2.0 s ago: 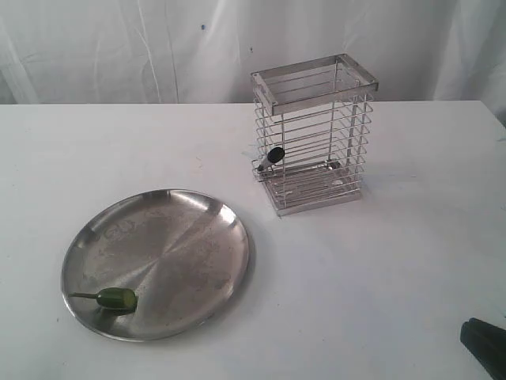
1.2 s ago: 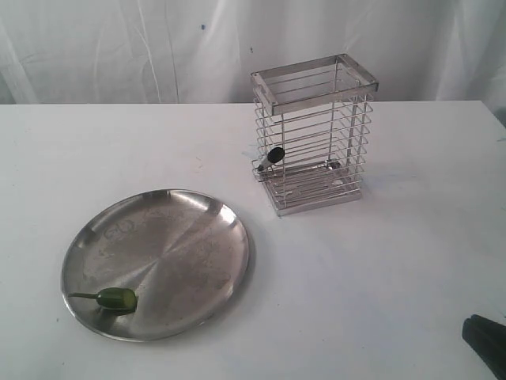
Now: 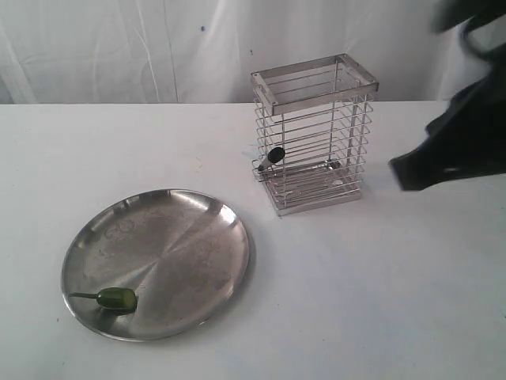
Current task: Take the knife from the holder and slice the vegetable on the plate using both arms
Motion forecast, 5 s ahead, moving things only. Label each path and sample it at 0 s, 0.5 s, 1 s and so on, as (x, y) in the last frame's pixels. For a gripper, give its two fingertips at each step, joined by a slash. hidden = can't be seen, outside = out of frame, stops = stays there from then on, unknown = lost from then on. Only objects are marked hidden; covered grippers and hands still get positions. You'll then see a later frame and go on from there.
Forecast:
black knife: (271, 159) (271, 159) (271, 159) (270, 159) (268, 159) (267, 153) (274, 135) (278, 122) (209, 162) (185, 148) (176, 138)
wire knife holder: (312, 135) (312, 135) (312, 135) (310, 134) (306, 133) (301, 131) (295, 129) stops
robot's right gripper: (434, 141)/(434, 140) (293, 150)/(328, 154) (257, 141)/(305, 163) (250, 142)/(288, 161) (257, 158)/(285, 170) (263, 160)/(278, 164) (270, 110)/(286, 109) (299, 83)/(318, 80) (217, 156)/(236, 148) (202, 136)/(222, 128) (193, 119)/(214, 112)

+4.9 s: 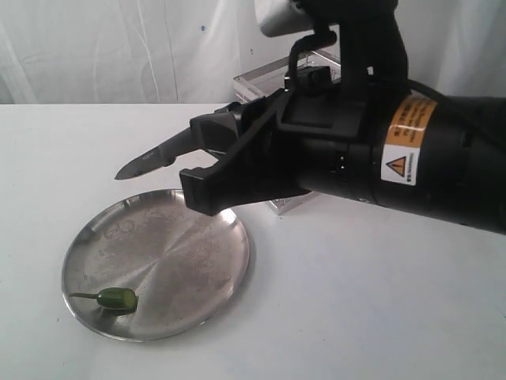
black knife: (179, 143) (164, 118) (145, 64) (145, 65) (162, 98) (184, 135) (190, 162) (187, 182) (196, 163) (198, 161) (200, 165)
robot's left gripper: outside outside (92, 200)/(94, 200) (130, 117)/(131, 116) (127, 107)/(129, 107) (130, 107)/(132, 106) (126, 129)/(128, 130) (79, 261)/(94, 301) (97, 276)/(102, 329) (115, 268)/(115, 316) (114, 287)/(120, 314)
robot's right gripper: (198, 128)/(218, 120) (185, 98)/(206, 92) (171, 44)/(195, 40) (173, 49)/(196, 45) (205, 123)/(225, 114) (219, 153)/(238, 143) (216, 201)/(233, 191) (221, 197)/(238, 190) (226, 178)/(243, 173) (225, 178)/(242, 172) (225, 173)/(242, 167)

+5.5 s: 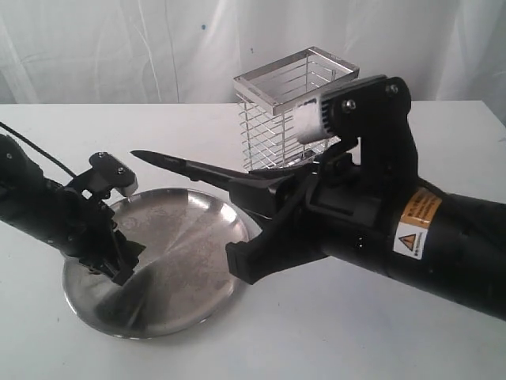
black knife: (203, 173) (207, 189) (213, 197) (196, 228) (178, 249) (181, 251) (177, 263) (178, 265) (181, 253) (180, 240) (179, 232)
robot's left gripper: (124, 253)/(141, 266) (128, 262)/(156, 282) (69, 241)/(103, 265) (40, 248)/(79, 271) (53, 243)/(93, 262) (60, 242)/(101, 258) (61, 242)/(102, 258) (62, 240)/(103, 255) (63, 250)/(103, 268) (104, 254)/(129, 288) (113, 246)/(136, 281)
robot's right gripper: (232, 191)/(249, 183) (233, 206)/(248, 195) (233, 212)/(246, 201) (197, 253)/(210, 239) (204, 267)/(217, 253) (201, 286)/(213, 271) (197, 282)/(209, 268) (205, 286)/(217, 271) (200, 274)/(213, 260) (201, 261)/(214, 248) (199, 256)/(213, 244)

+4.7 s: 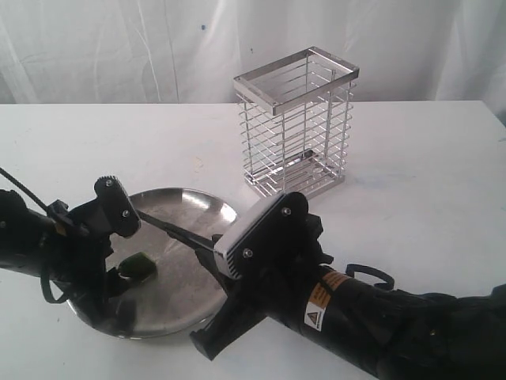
black knife: (180, 234) (179, 230) (178, 227) (178, 227) (178, 231) (176, 246) (171, 250) (168, 248) (161, 252) (151, 248) (150, 244)
green vegetable piece with stem: (134, 266) (134, 266) (134, 264) (132, 257) (131, 256) (127, 254) (125, 256) stops
robot's left gripper: (110, 254)/(133, 289) (112, 247)/(137, 279) (113, 251)/(140, 281) (116, 268)/(136, 279) (106, 273)/(141, 287) (95, 252)/(136, 268) (60, 221)/(105, 234) stops
robot's right gripper: (199, 257)/(213, 244) (198, 252)/(212, 240) (197, 251)/(211, 239) (197, 250)/(211, 238) (198, 250)/(211, 238) (193, 262)/(205, 247) (196, 270)/(207, 255) (190, 264)/(201, 249) (189, 272)/(199, 255) (180, 273)/(190, 257) (174, 258)/(184, 243)

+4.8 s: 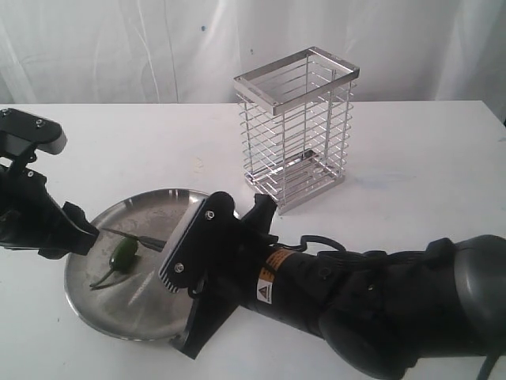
black knife: (149, 242) (152, 245) (156, 237) (157, 241) (152, 241) (148, 241) (143, 246) (142, 249) (143, 247) (144, 237) (153, 212)
robot's left gripper: (56, 222)/(101, 235) (56, 222)/(101, 235) (56, 222)/(101, 235) (56, 222)/(101, 235) (56, 222)/(101, 235) (56, 223)/(101, 236) (60, 216)/(103, 227) (61, 215)/(102, 226) (67, 222)/(107, 231) (71, 228)/(111, 236) (105, 237)/(137, 257)
robot's right gripper: (175, 263)/(185, 247) (178, 265)/(188, 249) (181, 257)/(191, 242) (183, 261)/(194, 247) (174, 269)/(186, 255) (173, 261)/(185, 248) (182, 284)/(194, 271) (175, 290)/(186, 277) (186, 296)/(197, 284) (182, 283)/(193, 270) (190, 247)/(203, 237)

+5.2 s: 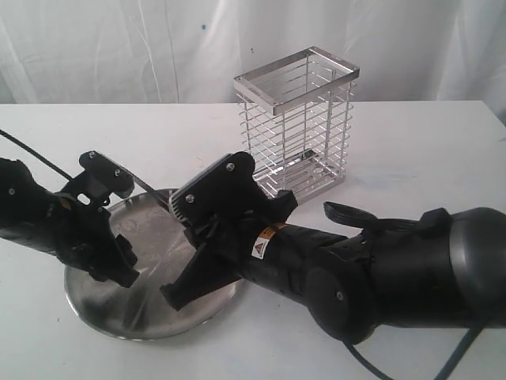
black knife: (158, 199) (155, 183) (155, 183) (154, 192) (157, 229) (159, 242) (164, 246) (164, 252) stops
green vegetable piece with stem: hidden hidden (141, 241) (136, 260) (141, 261) (143, 264) stops
robot's left gripper: (109, 245)/(140, 264) (118, 246)/(136, 257) (138, 242)/(156, 255) (116, 247)/(156, 277) (110, 214)/(153, 244) (86, 211)/(132, 234) (85, 211)/(132, 233) (84, 212)/(132, 232) (126, 203)/(129, 204) (134, 213)/(137, 214) (144, 236)/(147, 237)
robot's right gripper: (188, 240)/(202, 229) (186, 226)/(200, 215) (186, 225)/(200, 215) (187, 237)/(201, 225) (198, 273)/(210, 259) (203, 287)/(213, 272) (207, 279)/(218, 265) (210, 290)/(220, 276) stops

